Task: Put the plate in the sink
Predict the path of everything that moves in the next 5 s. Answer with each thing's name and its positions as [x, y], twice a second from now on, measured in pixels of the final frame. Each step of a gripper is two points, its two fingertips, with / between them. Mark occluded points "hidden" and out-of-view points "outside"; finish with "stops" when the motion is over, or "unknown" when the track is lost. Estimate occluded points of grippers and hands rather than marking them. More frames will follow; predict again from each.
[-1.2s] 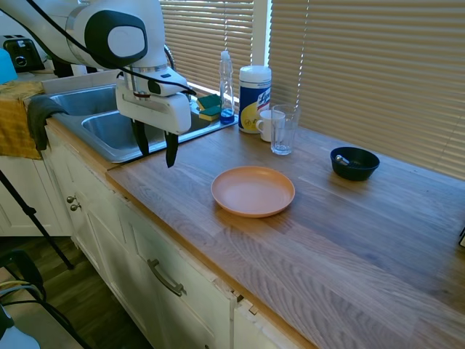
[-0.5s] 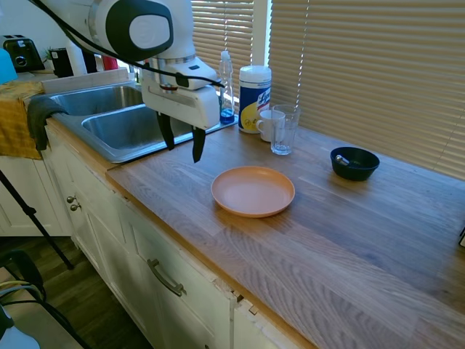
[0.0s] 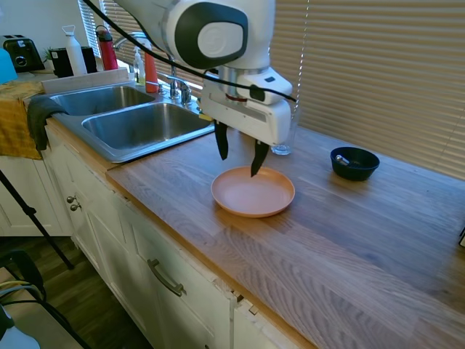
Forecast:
orange plate: [253, 191] [253, 191] [253, 191] [253, 191] [253, 191] [250, 190] [244, 190] [232, 183] [210, 156] [183, 121] [156, 109]
gripper: [253, 170]/[226, 156] [299, 200]/[268, 181] [300, 205]/[268, 189] [299, 206]/[267, 189] [296, 206]/[274, 194] [288, 203]/[280, 198] [279, 199]/[277, 198] [269, 195]/[269, 195] [252, 163]/[252, 163] [212, 127]/[212, 127] [190, 115]/[190, 115]

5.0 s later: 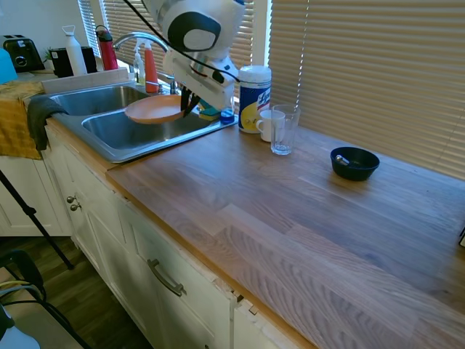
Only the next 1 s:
orange plate: [156, 109] [139, 114] [138, 135]
gripper: [190, 115]/[190, 115] [162, 114]/[162, 114] [158, 137]/[158, 137]

